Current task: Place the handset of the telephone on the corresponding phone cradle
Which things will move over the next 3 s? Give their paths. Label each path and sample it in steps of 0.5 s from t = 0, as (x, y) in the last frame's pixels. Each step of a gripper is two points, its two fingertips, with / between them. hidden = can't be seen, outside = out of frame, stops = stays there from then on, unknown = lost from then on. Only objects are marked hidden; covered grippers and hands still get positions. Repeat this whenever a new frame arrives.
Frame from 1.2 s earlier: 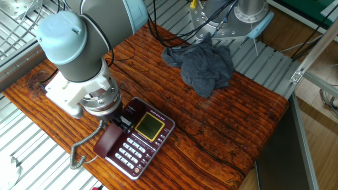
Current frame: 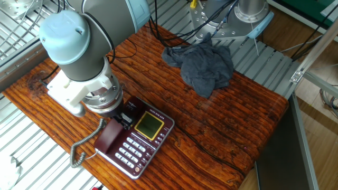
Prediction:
gripper: (124, 123)/(117, 118) (126, 126)/(118, 120) (126, 127)/(113, 118) (127, 128)/(112, 118) (128, 129)/(112, 118) (121, 126)/(112, 120) (104, 117)/(104, 116)

